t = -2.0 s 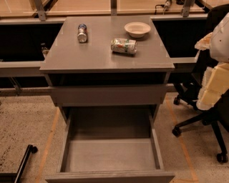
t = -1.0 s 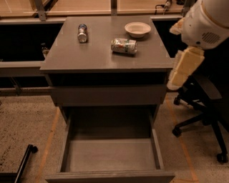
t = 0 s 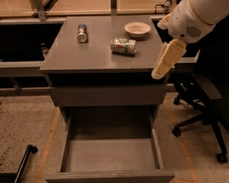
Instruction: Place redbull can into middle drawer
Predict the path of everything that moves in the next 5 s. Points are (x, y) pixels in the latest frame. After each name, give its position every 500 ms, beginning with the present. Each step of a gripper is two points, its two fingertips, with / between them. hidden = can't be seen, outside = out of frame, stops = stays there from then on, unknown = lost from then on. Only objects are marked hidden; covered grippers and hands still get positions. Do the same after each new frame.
robot gripper: (155, 76)/(158, 25) (141, 76)/(152, 30) (124, 60)/(141, 21) (115, 49)/(134, 14) (114, 48)/(133, 13) (97, 47)/(114, 13) (81, 47)/(97, 15) (75, 46)/(93, 18) (72, 46)/(91, 20) (69, 45)/(90, 22) (62, 43)/(86, 24)

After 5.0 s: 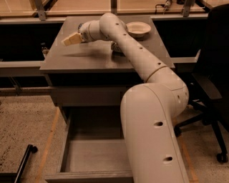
blue and silver Red Bull can: (83, 33) (83, 33) (82, 33) (81, 33) (79, 33) (79, 32) (80, 30) (85, 35) (90, 40) (98, 48) (102, 55)
robot gripper: (62, 43)/(86, 24) (62, 41)/(86, 26) (65, 39)/(86, 28) (69, 37)/(85, 30) (72, 36)/(83, 32) (73, 34)/(83, 31) (74, 32)/(84, 27) (81, 37)/(90, 30) (89, 43)/(96, 33) (98, 51)/(105, 40) (102, 58)/(109, 47)

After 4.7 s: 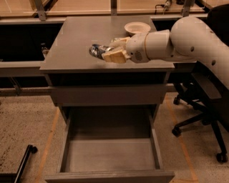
blue and silver Red Bull can: (103, 53) (102, 57) (99, 66) (96, 84) (95, 109) (96, 128) (98, 133) (97, 138) (95, 145) (93, 154) (93, 158)
robot gripper: (103, 56)/(110, 44) (101, 59)/(108, 48) (99, 69)/(105, 58) (97, 86)/(103, 75) (99, 111)/(104, 100) (101, 129)/(105, 119) (102, 134)/(107, 124) (102, 138)/(106, 129) (100, 145)/(103, 137) (100, 153)/(103, 146) (99, 157)/(103, 150)

